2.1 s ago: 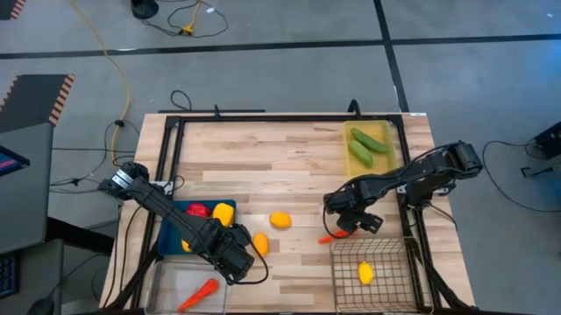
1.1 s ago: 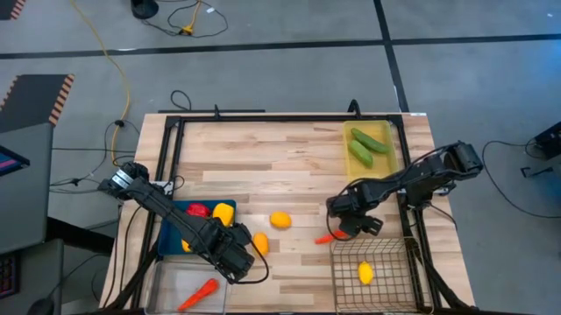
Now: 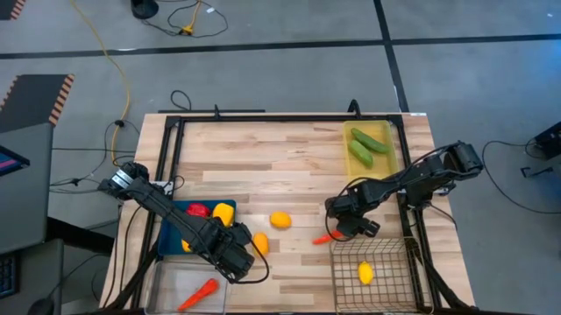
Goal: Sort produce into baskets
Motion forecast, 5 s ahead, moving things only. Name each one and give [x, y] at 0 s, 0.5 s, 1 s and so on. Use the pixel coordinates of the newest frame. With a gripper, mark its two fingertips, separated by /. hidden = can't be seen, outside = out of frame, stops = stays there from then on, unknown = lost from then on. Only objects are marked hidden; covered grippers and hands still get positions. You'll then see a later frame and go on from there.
orange carrot: [330, 237] [322, 231] [311, 223] [301, 215] [292, 213] [288, 213] [286, 214] [272, 224] [241, 246] [207, 270] [194, 276]
robot's left gripper: [229, 246]/[236, 260] [229, 245]/[236, 260] [230, 244]/[236, 259] [252, 222]/[258, 238] [278, 200]/[281, 216] [279, 203]/[281, 216] [280, 208]/[280, 212] [276, 220]/[277, 225] [230, 253]/[232, 257] [199, 272]/[201, 278] [198, 268]/[203, 278]
robot's right gripper: [352, 232]/[340, 224] [349, 230]/[343, 226] [342, 227]/[336, 222] [322, 216]/[317, 210] [303, 215]/[298, 208] [298, 214]/[293, 207] [297, 214]/[292, 207] stops

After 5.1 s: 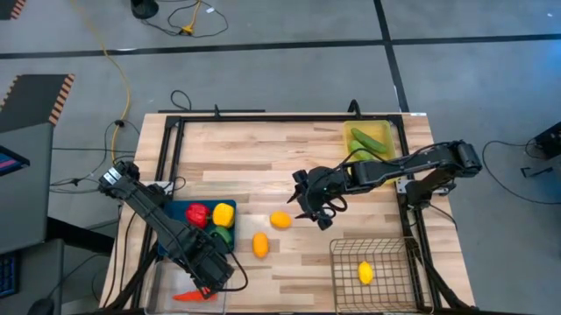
yellow-orange mango: [280, 220] [280, 220] [280, 220] [280, 220] [280, 220] [280, 220] [282, 220] [283, 220] [285, 222] [292, 219] [311, 215]
robot's left gripper: [198, 267]/[204, 278] [206, 258]/[211, 273] [212, 251]/[216, 266] [215, 247]/[220, 262] [216, 246]/[221, 260] [217, 245]/[222, 259] [219, 243]/[223, 257] [219, 242]/[224, 257] [220, 241]/[225, 255] [225, 235]/[229, 249] [235, 226]/[239, 240]
robot's right gripper: [296, 217]/[289, 202] [284, 219]/[280, 204] [280, 217]/[279, 203] [279, 218]/[278, 204] [280, 220]/[280, 207] [279, 224]/[279, 210] [280, 225]/[280, 212] [283, 226]/[283, 213] [290, 227]/[289, 217] [290, 224]/[289, 215] [300, 212]/[299, 202]

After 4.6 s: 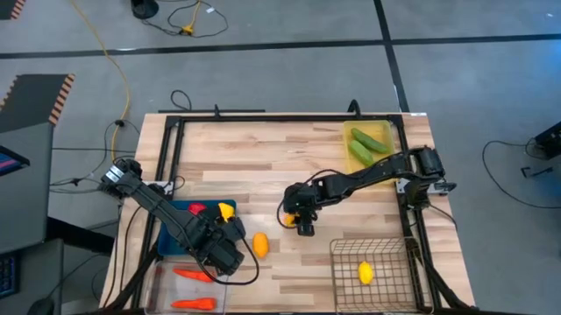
yellow-orange mango: [294, 219] [315, 214] [337, 217] [348, 252] [351, 287] [347, 296] stops
orange mango: [260, 244] [260, 244] [260, 244] [260, 244] [260, 244] [260, 244] [260, 244] [260, 244] [276, 240] [309, 233] [340, 242]
robot's left gripper: [227, 233]/[231, 247] [238, 224]/[241, 238] [256, 216]/[259, 230] [260, 212]/[263, 226] [260, 216]/[266, 229] [251, 233]/[262, 247] [252, 240]/[267, 250] [256, 238]/[270, 249] [265, 240]/[272, 248] [313, 220]/[320, 232] [341, 249]/[343, 262]
robot's right gripper: [291, 222]/[290, 213] [305, 209]/[304, 200] [334, 218]/[332, 208] [364, 267]/[359, 256] [370, 285]/[364, 269] [372, 285]/[366, 269] [376, 282]/[369, 266] [378, 280]/[371, 265] [378, 268]/[370, 252] [374, 237]/[367, 219] [371, 227]/[366, 210]

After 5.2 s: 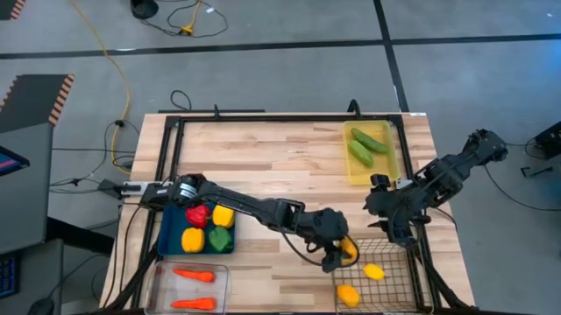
orange mango: [347, 250] [345, 246] [368, 267] [373, 266] stops
yellow lemon: [373, 271] [373, 271] [385, 283] stops
robot's left gripper: [348, 245]/[350, 258] [348, 233]/[352, 251] [347, 221]/[350, 239] [309, 155]/[309, 158] [257, 159]/[257, 159] [231, 180]/[231, 181] [214, 175]/[215, 175] [213, 168]/[213, 169] [214, 169]/[214, 169] [210, 162]/[210, 162] [215, 171]/[215, 171]
robot's right gripper: [369, 225]/[365, 208] [370, 225]/[365, 208] [367, 223]/[363, 205] [347, 199]/[345, 182] [352, 170]/[352, 170] [342, 186]/[342, 184] [346, 184]/[346, 183] [350, 180]/[350, 179] [350, 179]/[350, 178] [352, 174]/[352, 172] [351, 181]/[351, 179]

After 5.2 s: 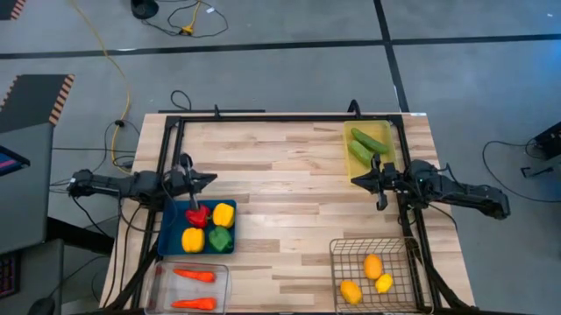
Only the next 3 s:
robot's left gripper: [217, 176]/[217, 176] [219, 197]/[219, 197] stops

